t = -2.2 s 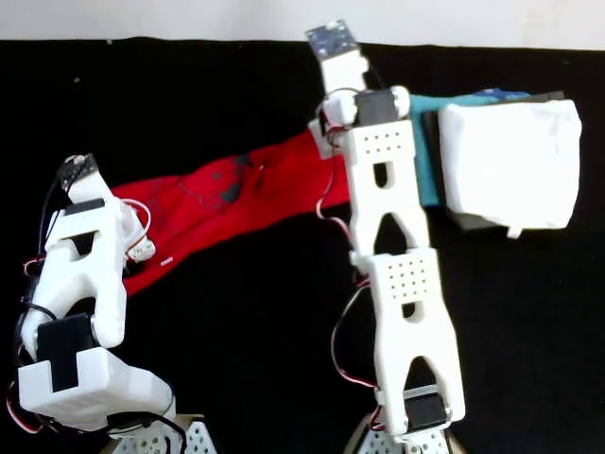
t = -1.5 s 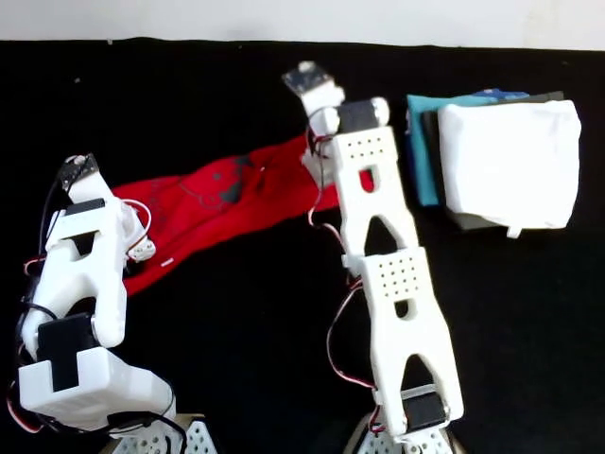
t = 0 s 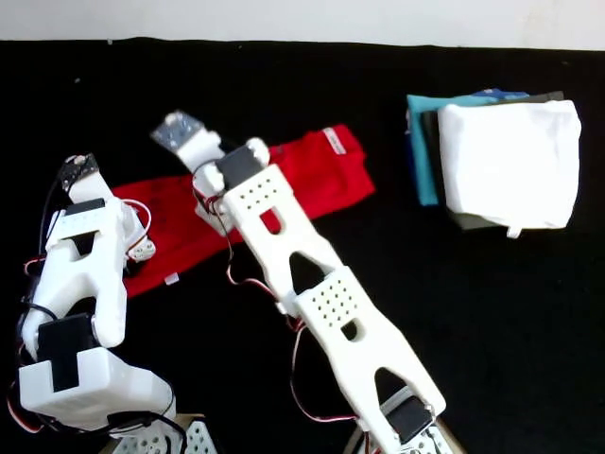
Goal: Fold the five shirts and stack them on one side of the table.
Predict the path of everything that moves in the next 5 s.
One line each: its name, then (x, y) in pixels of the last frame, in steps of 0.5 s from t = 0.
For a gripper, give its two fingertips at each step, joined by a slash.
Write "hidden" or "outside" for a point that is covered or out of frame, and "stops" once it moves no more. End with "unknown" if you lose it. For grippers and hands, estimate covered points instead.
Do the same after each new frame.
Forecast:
red shirt: (225, 205) (225, 205) (225, 205) (226, 205) (211, 210) (169, 221) (141, 227) (172, 212) (197, 203) (202, 202) (208, 200)
left gripper: (132, 273)/(121, 276) (119, 264)/(94, 270) (113, 258)/(80, 264) (119, 255)/(96, 259) (102, 260)/(95, 263) (46, 272)/(42, 276) (27, 267)/(24, 271) (145, 202)/(137, 204) (216, 191)/(206, 191) (212, 184)/(201, 184) (208, 177)/(196, 177)
right gripper: (228, 205)/(238, 200) (272, 182)/(283, 176) (313, 172)/(326, 167) (356, 181)/(369, 176) (385, 199)/(398, 195) (382, 240)/(394, 236) (384, 278)/(395, 275) (399, 302)/(410, 300) (398, 312)/(409, 310) stops

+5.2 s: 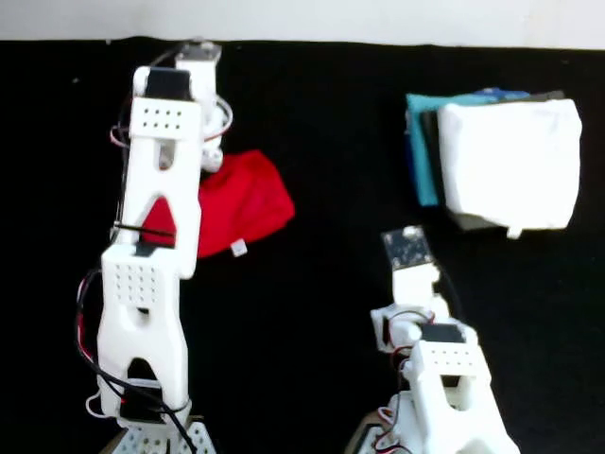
left gripper: (207, 174)/(194, 174) (233, 171)/(220, 169) (234, 138)/(221, 138) (268, 199)/(254, 195) (283, 230)/(270, 225) (273, 220)/(260, 216) (259, 209)/(247, 206) (219, 218)/(206, 216) (175, 244)/(162, 245) (134, 270)/(122, 272) (118, 313)/(107, 318)
right gripper: (398, 312)/(409, 310) (398, 312)/(409, 310) (398, 312)/(409, 310) (398, 312)/(409, 310) (398, 312)/(409, 310) (398, 312)/(409, 310) (398, 312)/(409, 310) (398, 312)/(409, 310) (398, 312)/(409, 310) (390, 272)/(405, 269) (302, 207)/(330, 202)

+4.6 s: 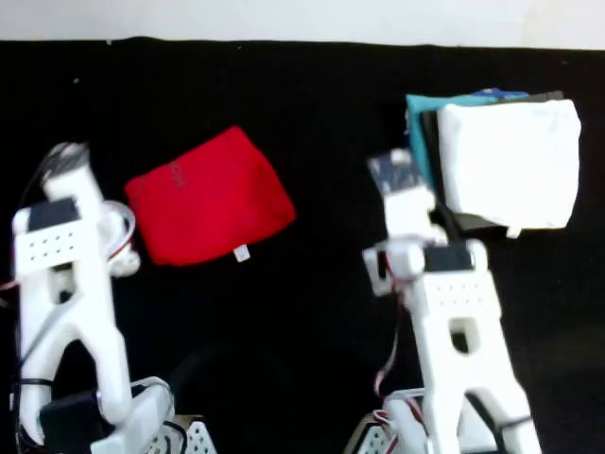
red shirt: (212, 199) (212, 199) (212, 199) (263, 178) (313, 157) (399, 141) (479, 140) (490, 148) (494, 152) (497, 154) (501, 155)
left gripper: (124, 276)/(112, 279) (116, 323)/(106, 328) stops
right gripper: (389, 262)/(404, 259) (280, 193)/(311, 188) (240, 193)/(272, 187) (294, 175)/(316, 172) (347, 157)/(360, 156) (428, 144)/(438, 144) (516, 142)/(525, 143) (537, 157)/(546, 158) (552, 145)/(572, 149) (539, 122)/(559, 126) (557, 125)/(572, 130)

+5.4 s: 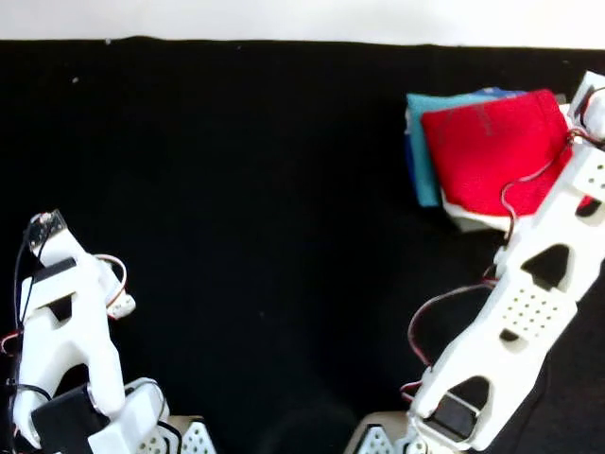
left gripper: (117, 323)/(107, 329) (124, 320)/(113, 325) (138, 319)/(127, 323) (148, 331)/(139, 336) (153, 336)/(143, 341) (156, 337)/(147, 341) stops
right gripper: (571, 128)/(583, 132) (527, 186)/(540, 190) (462, 267)/(474, 270) (424, 317)/(435, 318) (421, 322)/(431, 322) (420, 324)/(431, 324) stops

